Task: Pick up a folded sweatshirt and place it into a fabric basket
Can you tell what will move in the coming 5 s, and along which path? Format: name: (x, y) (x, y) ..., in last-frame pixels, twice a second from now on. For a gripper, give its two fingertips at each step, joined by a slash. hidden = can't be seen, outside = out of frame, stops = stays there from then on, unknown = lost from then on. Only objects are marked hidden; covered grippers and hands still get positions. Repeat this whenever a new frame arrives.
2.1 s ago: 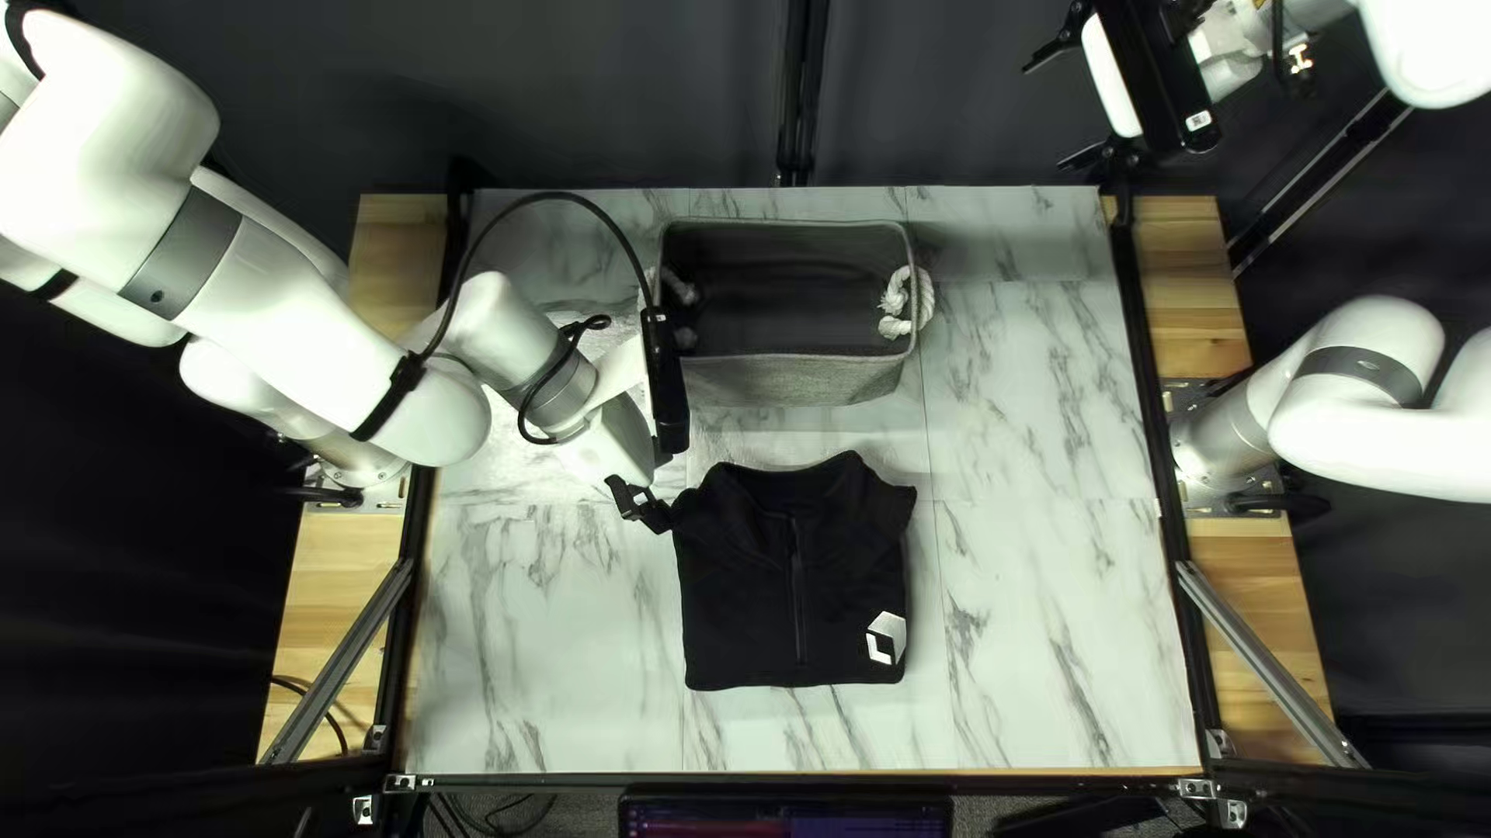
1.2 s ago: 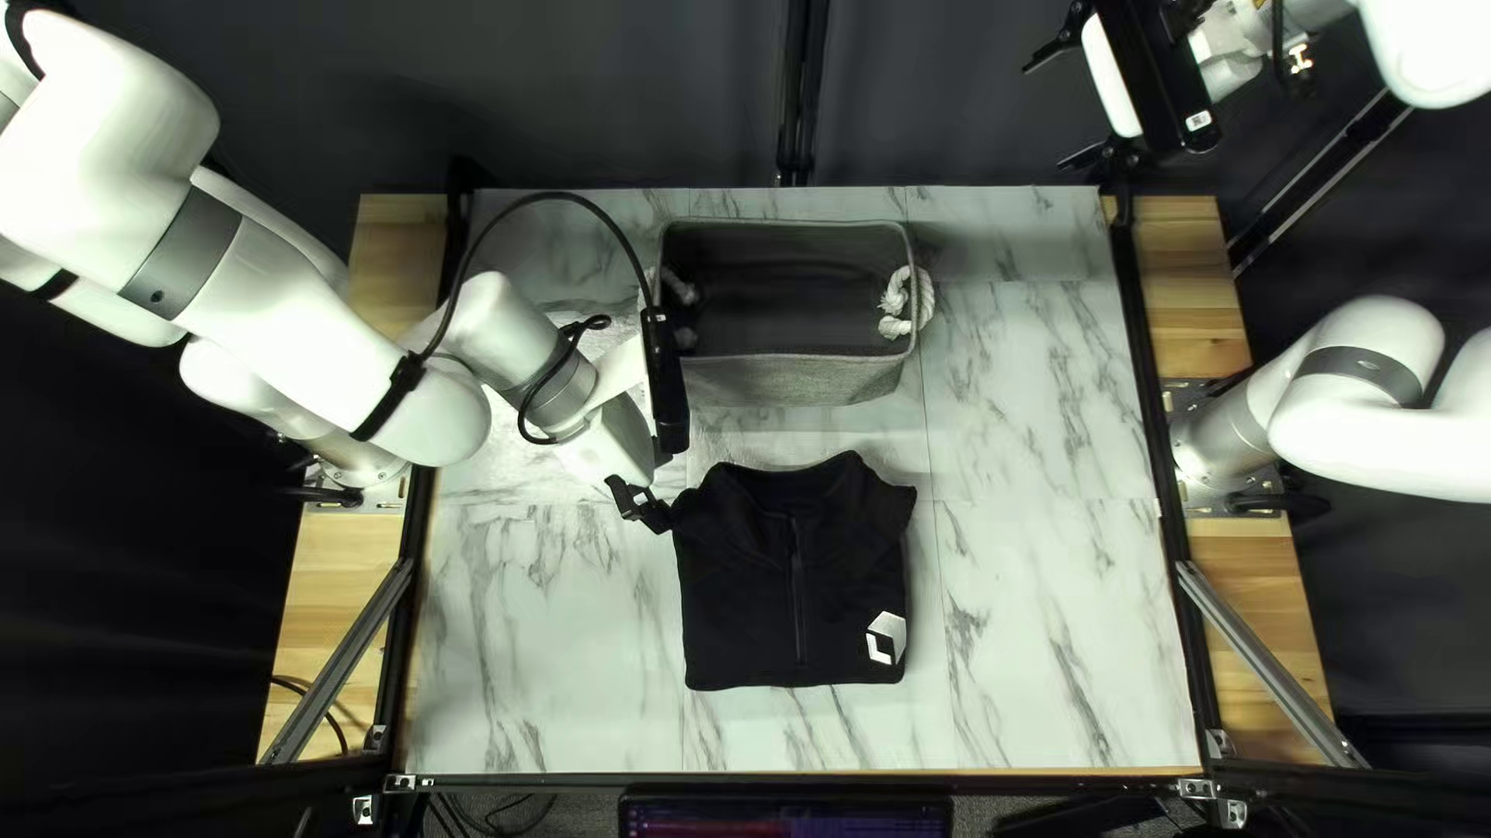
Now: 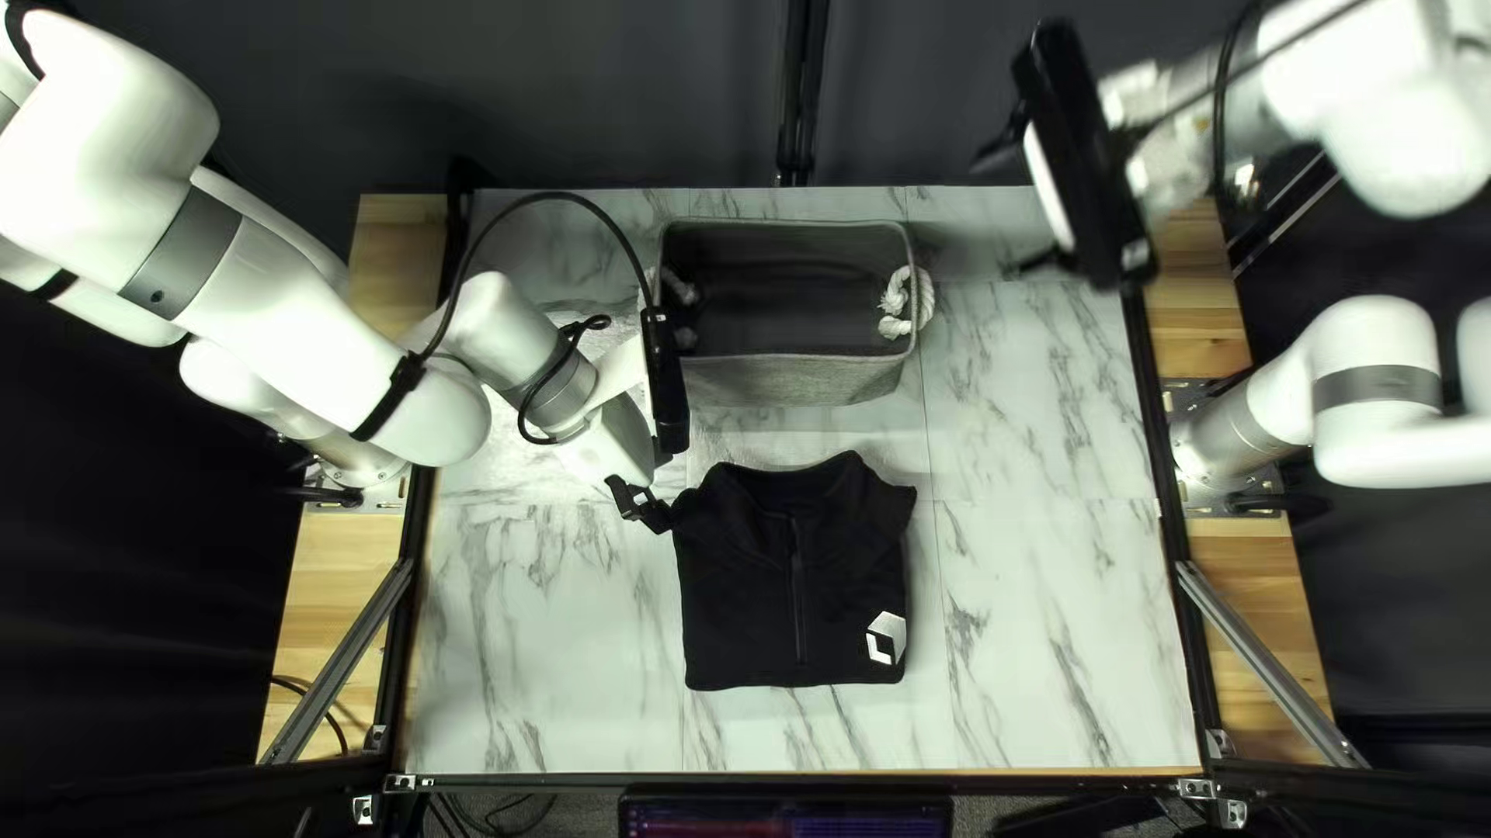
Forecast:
right gripper: (972, 165)/(1002, 272) (953, 247)/(989, 345) (934, 328)/(976, 417) (928, 391)/(975, 463) (924, 433)/(972, 493) (921, 445)/(967, 498) (918, 457)/(963, 502) (899, 474)/(935, 517) (882, 486)/(914, 528) stops

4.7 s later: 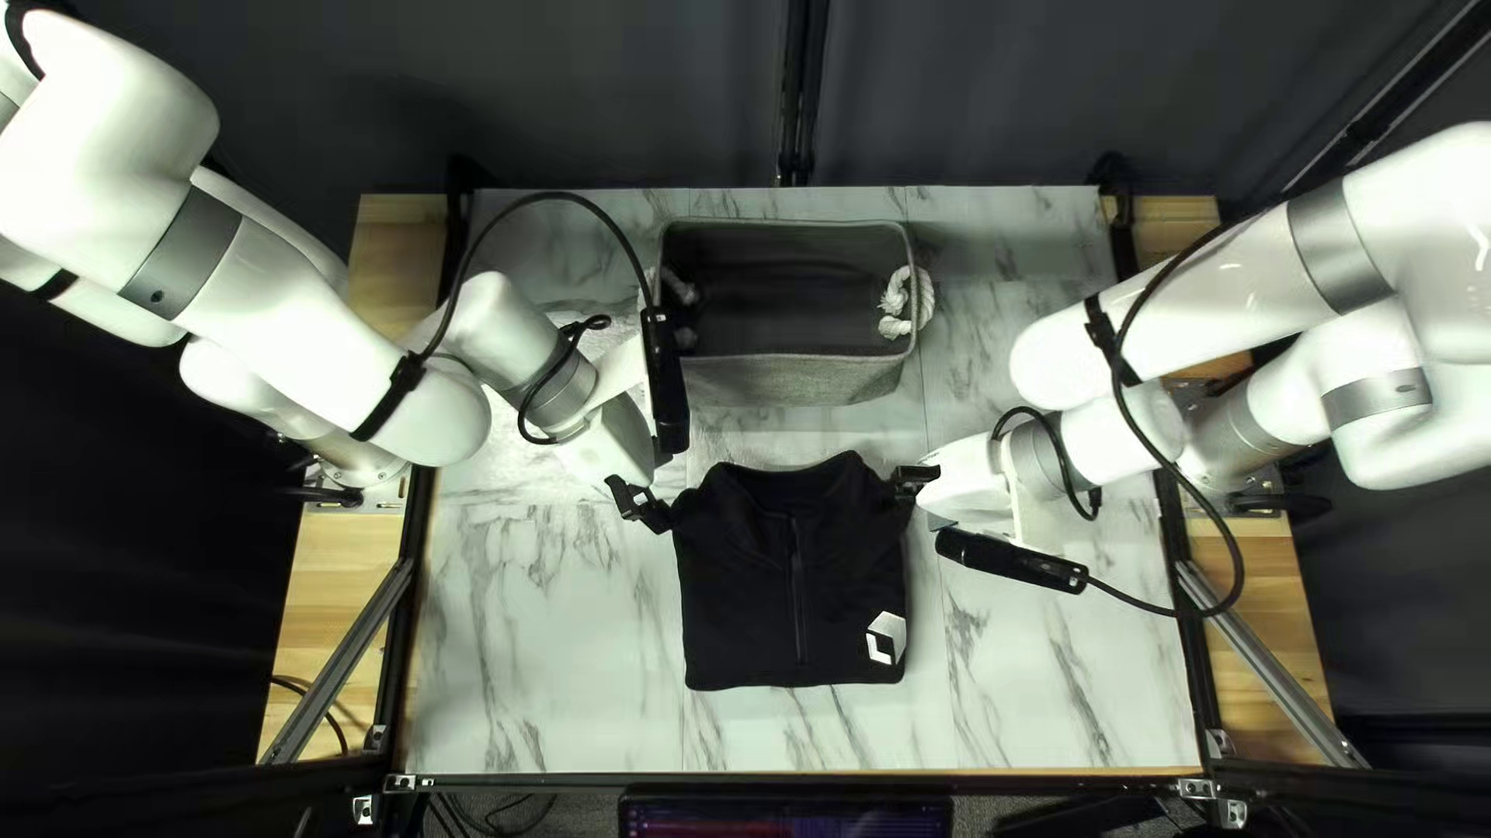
right gripper: (878, 493)/(909, 535) (879, 493)/(909, 535) (886, 487)/(915, 533) (873, 487)/(898, 533) (847, 494)/(874, 537) (836, 496)/(864, 538) (831, 496)/(859, 538) (827, 497)/(853, 538) (829, 503)/(848, 533) (836, 512)/(843, 524) (834, 517)/(839, 526)

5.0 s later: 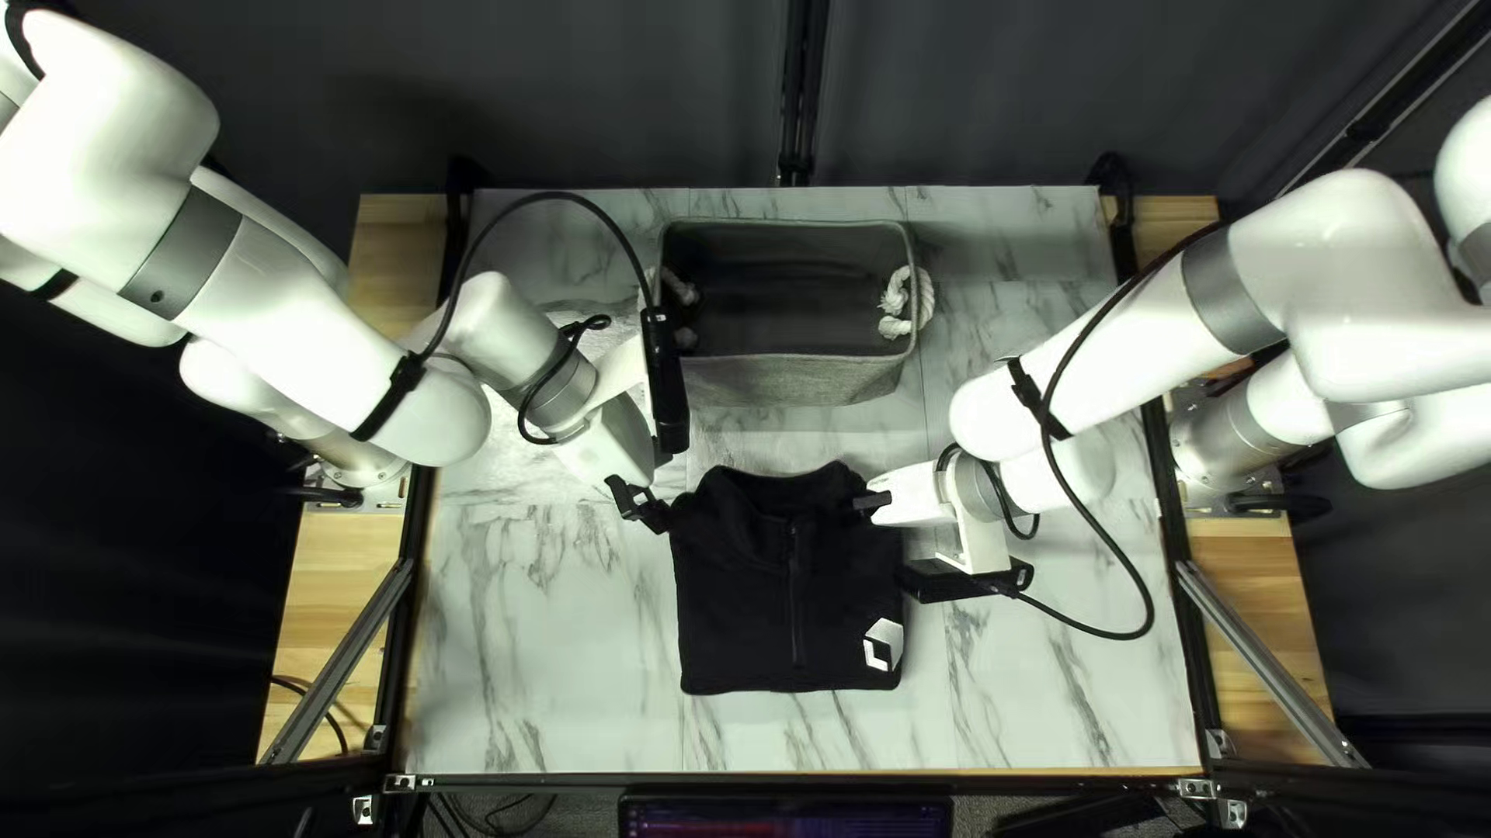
left gripper: (664, 528)/(687, 452) (664, 528)/(687, 452) (666, 528)/(690, 452) (692, 543)/(711, 468) (702, 552)/(715, 478) (712, 562)/(718, 488) (717, 566)/(721, 494) (719, 567)/(723, 500) (721, 564)/(725, 510) (725, 555)/(728, 527) (730, 547)/(733, 536)

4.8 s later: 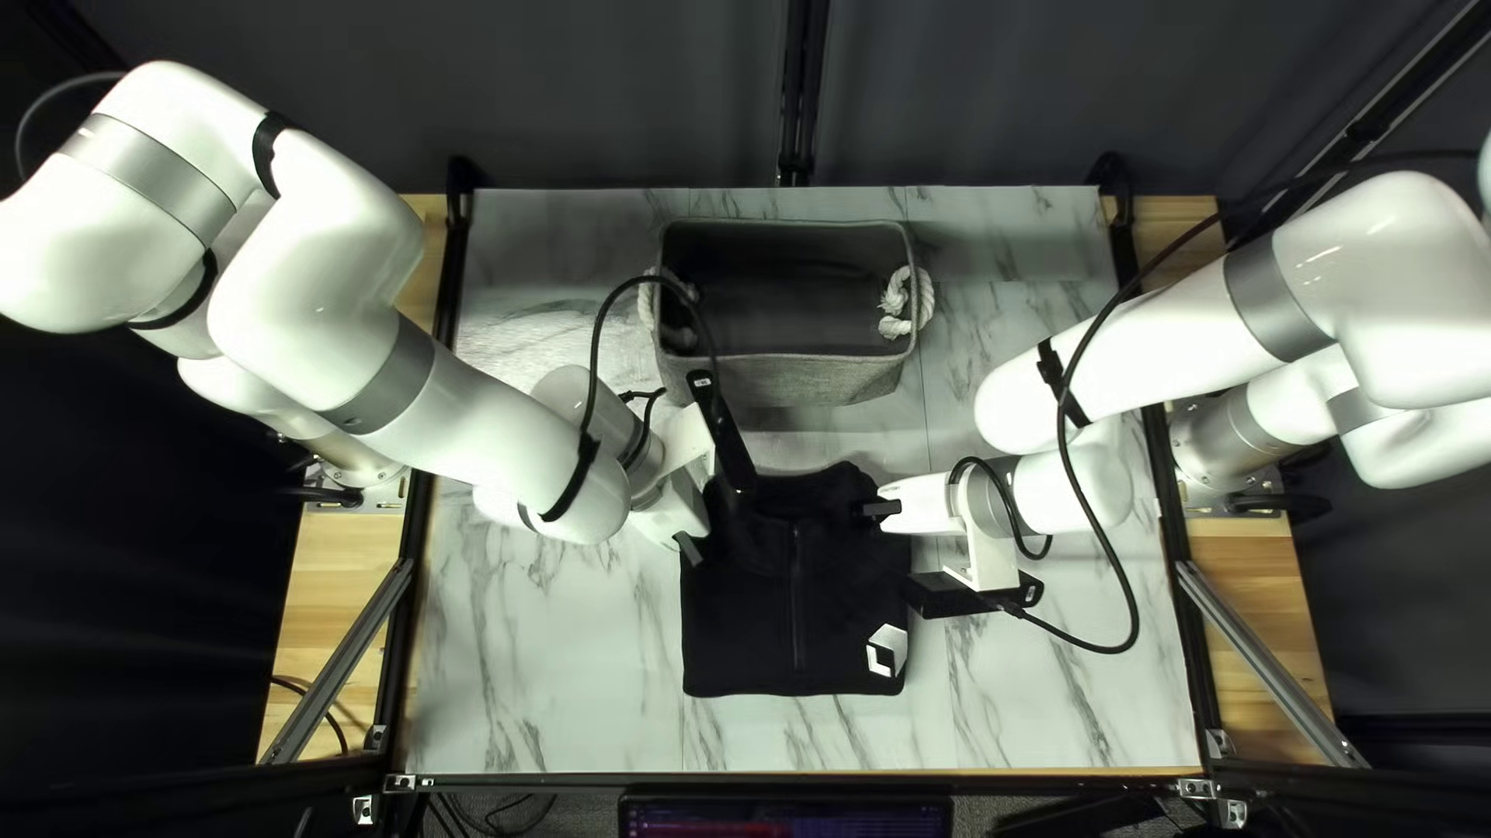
black folded sweatshirt: (792, 582) (803, 570) (813, 559) (813, 525) (805, 452) (796, 364) (783, 265) (777, 216) (780, 229) (782, 243) (778, 278)
left gripper: (727, 549)/(729, 538) (736, 545)/(738, 533) (744, 540)/(747, 528) (746, 504)/(749, 493) (734, 431)/(737, 419) (717, 347)/(719, 335) (699, 224)/(703, 213) (692, 167)/(697, 156) (699, 193)/(703, 181) (705, 218)/(710, 206) (706, 269)/(711, 257)
right gripper: (841, 519)/(846, 528) (852, 503)/(855, 512) (862, 486)/(865, 495) (867, 459)/(869, 468) (864, 386)/(866, 396) (859, 291)/(862, 300) (851, 170)/(853, 179) (845, 112)/(847, 121) (843, 133)/(845, 142) (841, 153)/(844, 163) (835, 205)/(837, 215)

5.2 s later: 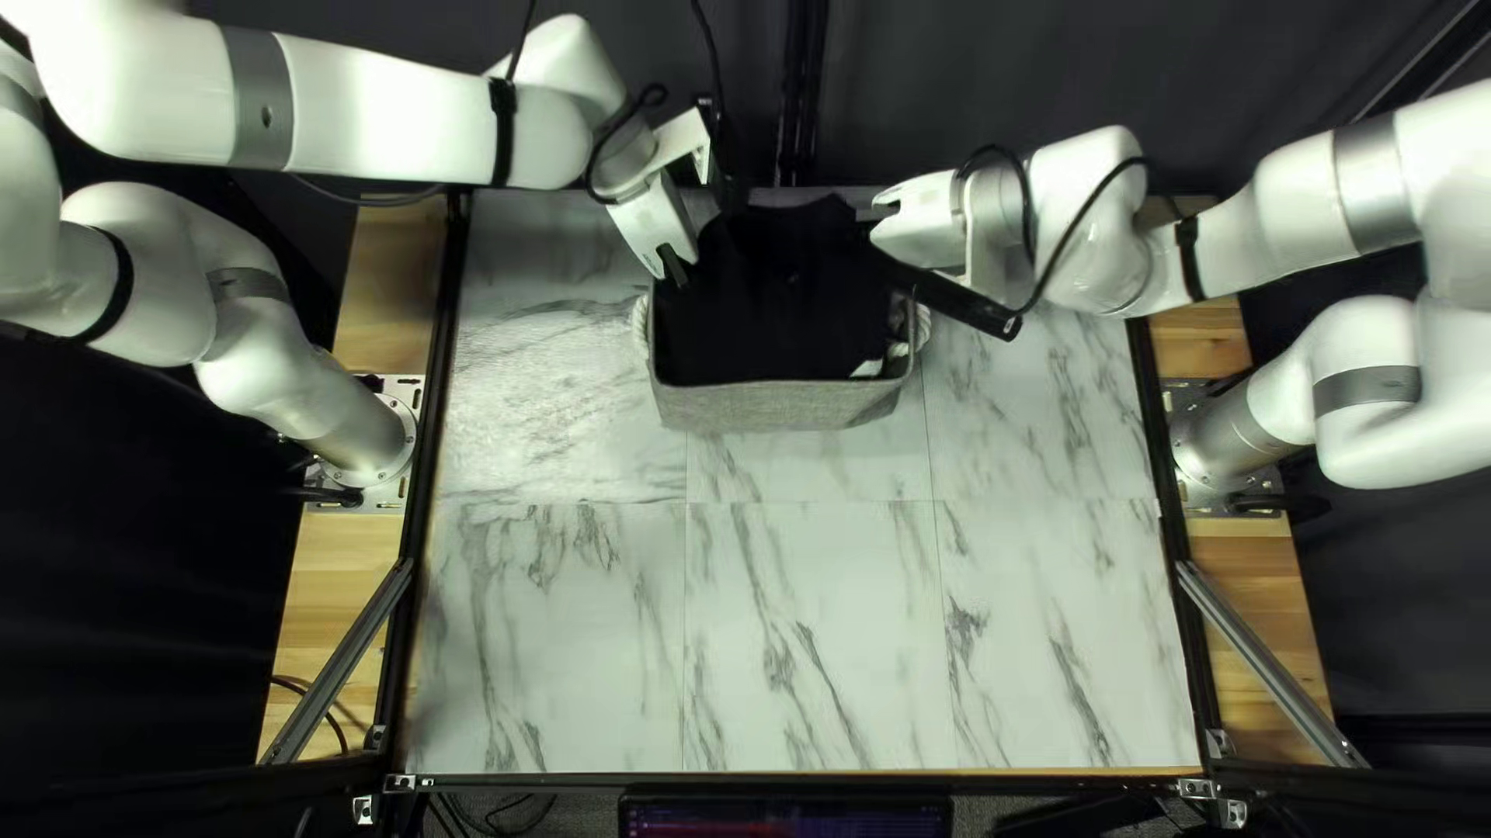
left gripper: (706, 289)/(711, 277) (710, 319)/(715, 302) (700, 325)/(716, 282) (689, 332)/(717, 262) (673, 349)/(703, 271) (655, 368)/(686, 286) (639, 378)/(667, 292) (624, 380)/(650, 291) (622, 385)/(648, 297) (596, 395)/(626, 315) (531, 319)/(550, 233)
right gripper: (834, 226)/(836, 235) (823, 235)/(828, 250) (835, 233)/(847, 265) (848, 231)/(865, 281) (853, 228)/(874, 284) (856, 225)/(880, 284) (851, 212)/(884, 276) (841, 193)/(885, 263) (840, 192)/(884, 263) (824, 178)/(875, 258) (866, 162)/(908, 262)

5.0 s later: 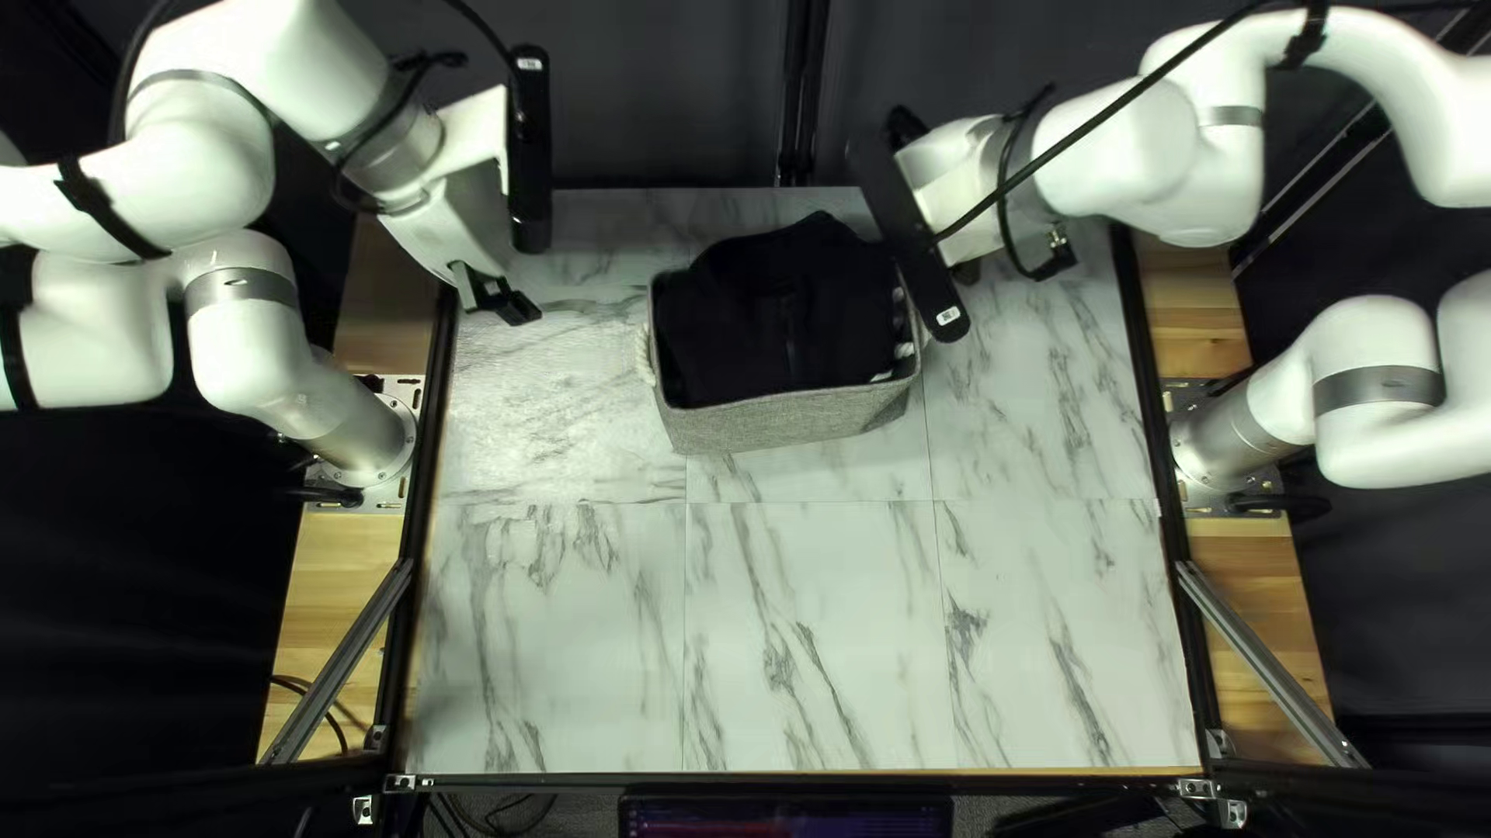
left gripper: (531, 319)/(550, 233) (529, 317)/(548, 231) (529, 317)/(547, 230) (529, 317)/(547, 230) (529, 317)/(547, 230) (529, 317)/(547, 230) (504, 315)/(520, 225) (486, 314)/(500, 222) (510, 319)/(525, 229) (587, 338)/(606, 254) (663, 357)/(688, 278)
right gripper: (869, 161)/(911, 261) (838, 179)/(877, 279) (794, 230)/(834, 321) (792, 255)/(834, 339) (794, 229)/(839, 314) (762, 223)/(814, 311) (728, 239)/(786, 328) (735, 242)/(795, 331) (782, 224)/(837, 317) (865, 180)/(907, 289) (949, 136)/(976, 262)

